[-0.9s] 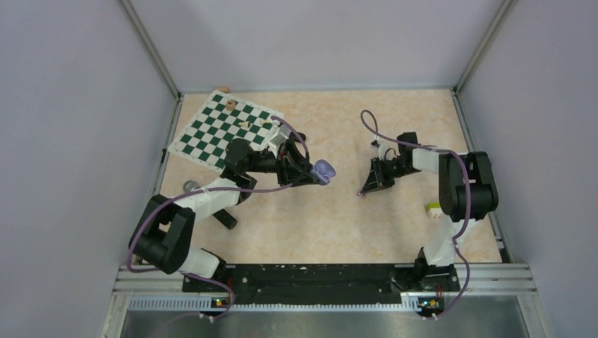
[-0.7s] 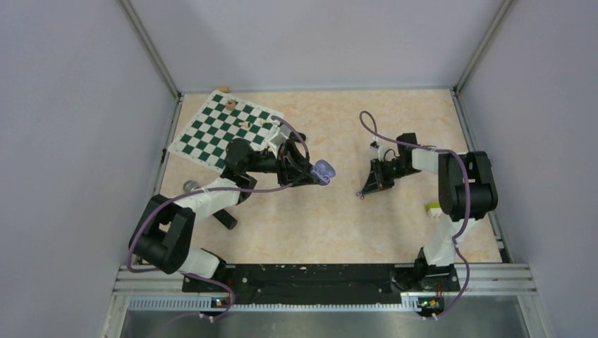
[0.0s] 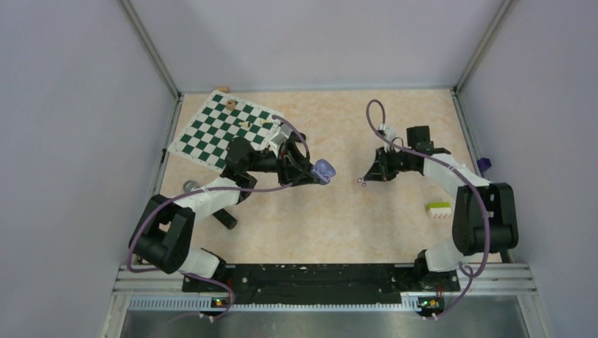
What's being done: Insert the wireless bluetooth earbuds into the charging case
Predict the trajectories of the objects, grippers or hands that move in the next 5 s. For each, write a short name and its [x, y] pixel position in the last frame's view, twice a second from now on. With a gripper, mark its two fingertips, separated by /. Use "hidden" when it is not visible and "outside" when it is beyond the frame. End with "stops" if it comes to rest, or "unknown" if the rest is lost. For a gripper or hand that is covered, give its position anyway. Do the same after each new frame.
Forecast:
small purple earbud: [362, 181] [364, 150] [347, 141] [331, 143] [321, 152] [319, 155] [319, 157] stops
robot's right gripper: [364, 179]/[364, 178] [370, 145]/[371, 145] [352, 134]/[353, 134] [335, 140]/[335, 139] [326, 148]/[326, 148] [322, 152]/[322, 152] [323, 153]/[323, 153] stops

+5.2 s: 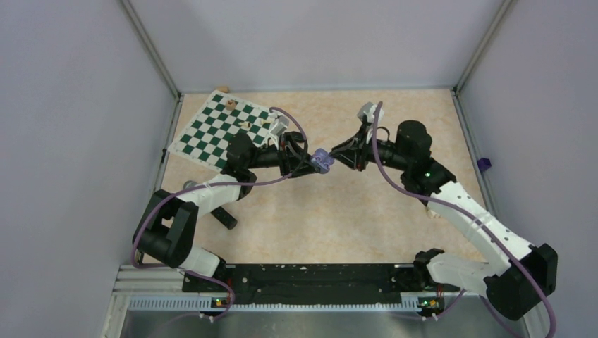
lavender charging case: [321, 161] [324, 167] [327, 175] [326, 176] [328, 172] [337, 155] [342, 139] [341, 141] stops
small purple earbud: [321, 162] [324, 168] [326, 176] [326, 177] hidden hidden hidden hidden hidden hidden hidden
robot's left gripper: [320, 163]/[320, 168] [322, 170]/[322, 175] [325, 176]/[324, 182] [325, 178]/[324, 183] [327, 173]/[327, 178] [336, 152]/[338, 155] [338, 144]/[342, 143] [338, 142]/[343, 140] [337, 143]/[345, 140] [329, 147]/[345, 141] [307, 110]/[325, 120]
robot's right gripper: [330, 152]/[332, 149] [338, 147]/[354, 129] [335, 163]/[348, 142] [334, 171]/[343, 148] [339, 156]/[355, 134] [382, 116]/[412, 108] [391, 113]/[422, 108] [391, 113]/[423, 108] [391, 113]/[423, 108] [396, 112]/[428, 108] [391, 116]/[423, 108]

